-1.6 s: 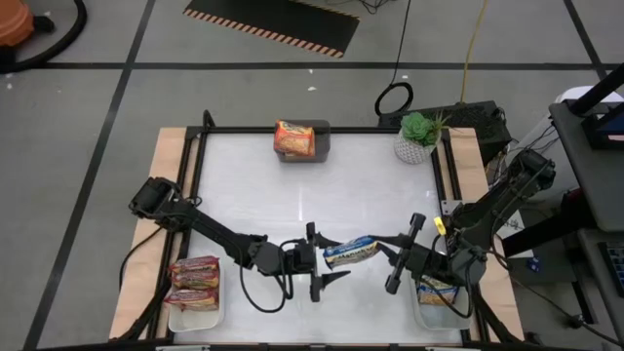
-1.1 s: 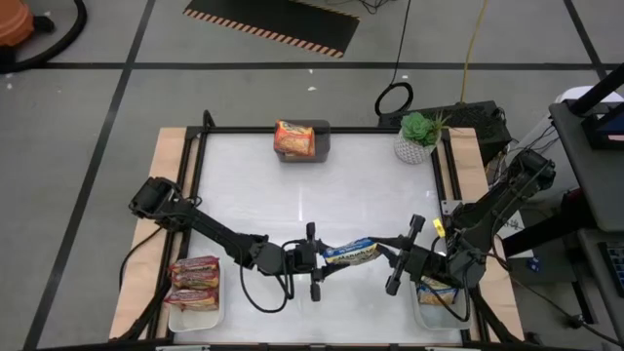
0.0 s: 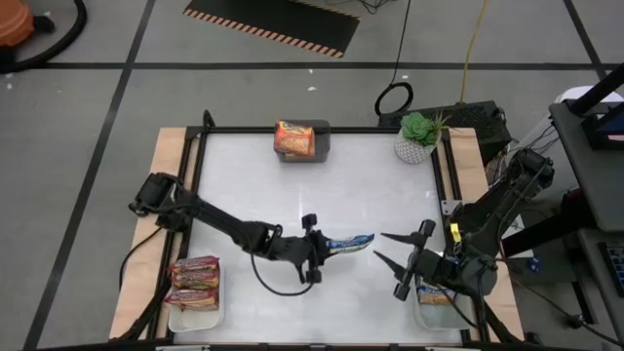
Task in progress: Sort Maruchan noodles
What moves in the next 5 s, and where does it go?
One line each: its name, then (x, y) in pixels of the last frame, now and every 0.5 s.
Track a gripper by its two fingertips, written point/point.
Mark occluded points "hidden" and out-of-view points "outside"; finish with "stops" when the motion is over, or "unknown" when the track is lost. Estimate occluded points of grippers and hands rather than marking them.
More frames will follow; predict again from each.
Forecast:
blue Maruchan noodle packet: (349, 245) (346, 246) (343, 248) (341, 250) (341, 250) (341, 251) (340, 253) (335, 256) (332, 270) (371, 284) (410, 298)
robot's left gripper: (337, 241)/(338, 250) (326, 245)/(326, 254) (321, 244)/(321, 253) (322, 244)/(322, 253) (322, 244)/(322, 254) (322, 245)/(322, 255) (329, 245)/(329, 268) (320, 242)/(321, 269) (310, 245)/(309, 272) stops
robot's right gripper: (375, 249)/(382, 233) (342, 265)/(346, 249) (331, 257)/(335, 237) (330, 251)/(334, 231) (329, 255)/(330, 239) (330, 253)/(330, 246) (332, 256)/(333, 249) (339, 260)/(339, 253) (336, 274)/(336, 266) (376, 303)/(375, 294) (423, 313)/(424, 304)

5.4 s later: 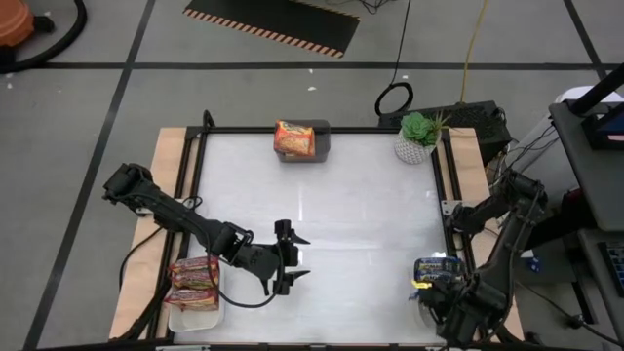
robot's left gripper: (310, 243)/(310, 271) (310, 243)/(310, 271) (310, 243)/(310, 271) (310, 243)/(310, 270) (311, 240)/(311, 267) (311, 241)/(311, 268) (317, 234)/(319, 262) (313, 236)/(314, 243) (308, 238)/(309, 239) (278, 229)/(278, 229) (267, 218)/(267, 219)
robot's right gripper: (438, 303)/(438, 294) (446, 301)/(447, 292) (445, 300)/(445, 291) (445, 302)/(445, 287) (449, 290)/(450, 274) (445, 277)/(446, 261) (398, 253)/(403, 239) (388, 232)/(388, 232) (368, 247)/(368, 247) (368, 250)/(368, 250) (376, 244)/(376, 244)

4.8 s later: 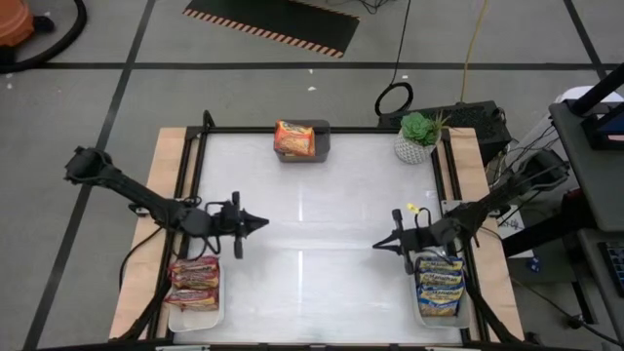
robot's left gripper: (270, 224)/(270, 224) (266, 221)/(266, 221) (263, 220)/(263, 220) (257, 226)/(258, 226) stops
robot's right gripper: (372, 247)/(372, 247) (377, 244)/(377, 244) (376, 244)/(376, 244) (376, 240)/(376, 240) (377, 236)/(377, 236) (383, 229)/(383, 229) (394, 236)/(394, 236) (391, 224)/(391, 224) (390, 214)/(390, 214) stops

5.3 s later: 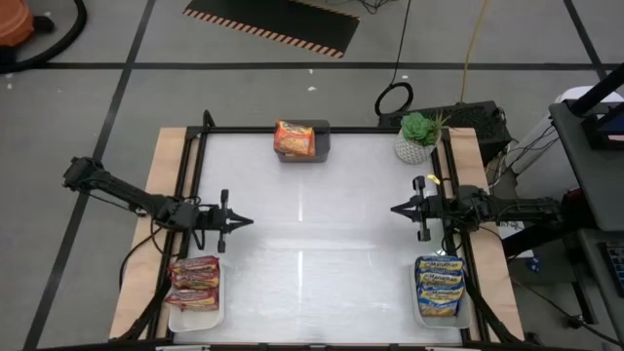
robot's left gripper: (254, 223)/(254, 224) (250, 217)/(250, 217) (247, 221)/(247, 221) (248, 210)/(248, 210) stops

